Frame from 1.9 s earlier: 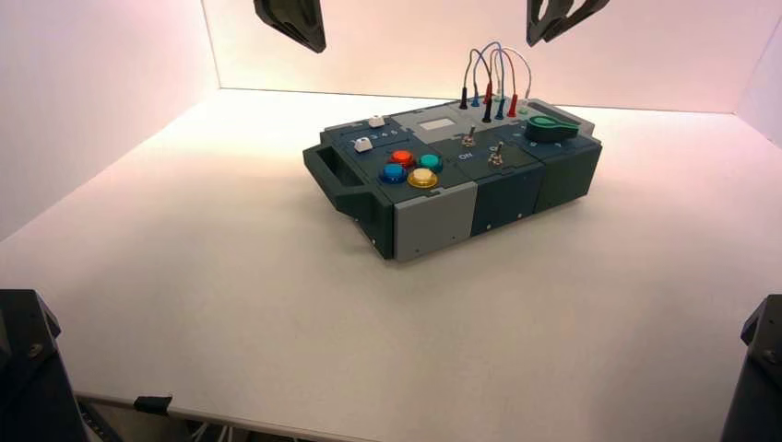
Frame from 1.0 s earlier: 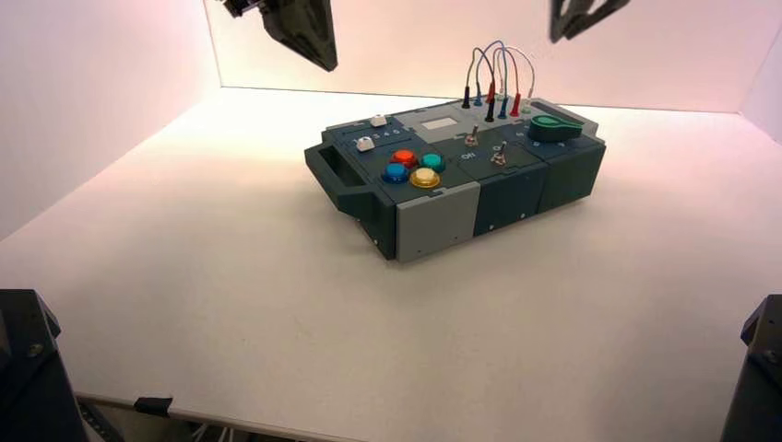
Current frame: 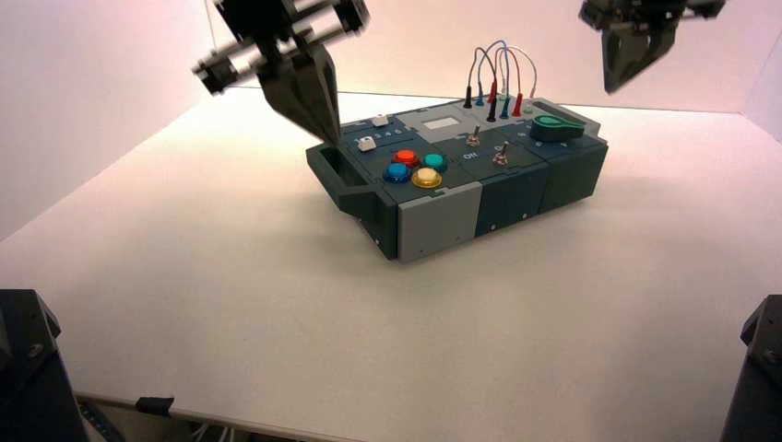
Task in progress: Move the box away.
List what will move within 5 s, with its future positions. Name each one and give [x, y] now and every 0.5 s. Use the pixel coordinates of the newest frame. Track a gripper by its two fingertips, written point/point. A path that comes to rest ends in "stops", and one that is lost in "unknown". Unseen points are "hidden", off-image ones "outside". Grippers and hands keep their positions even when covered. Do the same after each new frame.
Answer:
control box with buttons and wires: [456, 168] [456, 168] [456, 168] [456, 168] [456, 168] [459, 163] [467, 152] [477, 146] [479, 142] [476, 139] [472, 137]
robot's left gripper: [336, 147]/[336, 147] [347, 190]/[347, 190] [331, 206]/[331, 206] [339, 195]/[339, 195] [341, 223]/[341, 223] [348, 223]/[348, 223] [337, 186]/[337, 186] [348, 169]/[348, 169] [343, 155]/[343, 155] [340, 145]/[340, 145] [345, 143]/[345, 143]
robot's right gripper: [614, 89]/[615, 89] [615, 122]/[616, 122] [609, 133]/[610, 132] [608, 137]/[609, 137] [608, 136]/[608, 136] [607, 136]/[608, 136] [606, 135]/[607, 135] [609, 124]/[610, 124] [634, 122]/[634, 122] [624, 138]/[624, 138] [607, 143]/[607, 143]

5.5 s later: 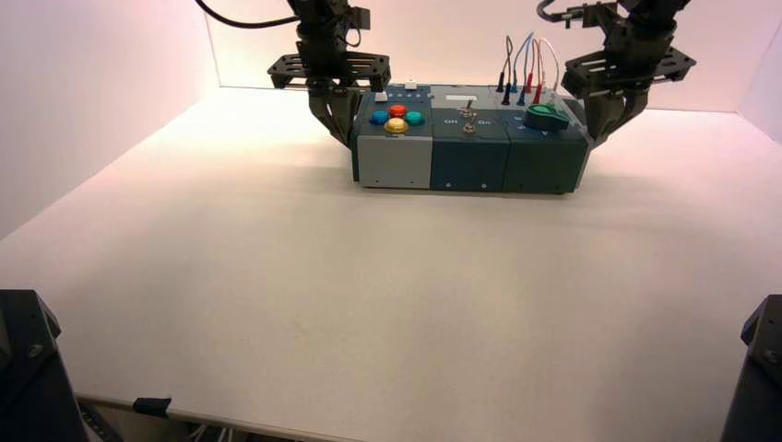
robot's left gripper: [347, 136]/[347, 136] [346, 121]/[346, 121] [346, 119]/[346, 119] [331, 83]/[331, 83] [295, 83]/[295, 83] [281, 70]/[281, 70] [280, 60]/[280, 60] [281, 73]/[282, 73] stops
robot's right gripper: [591, 138]/[591, 138] [589, 142]/[589, 141] [591, 138]/[591, 138] [604, 115]/[604, 115] [625, 93]/[626, 93] [612, 64]/[613, 64] [616, 53]/[616, 53] stops

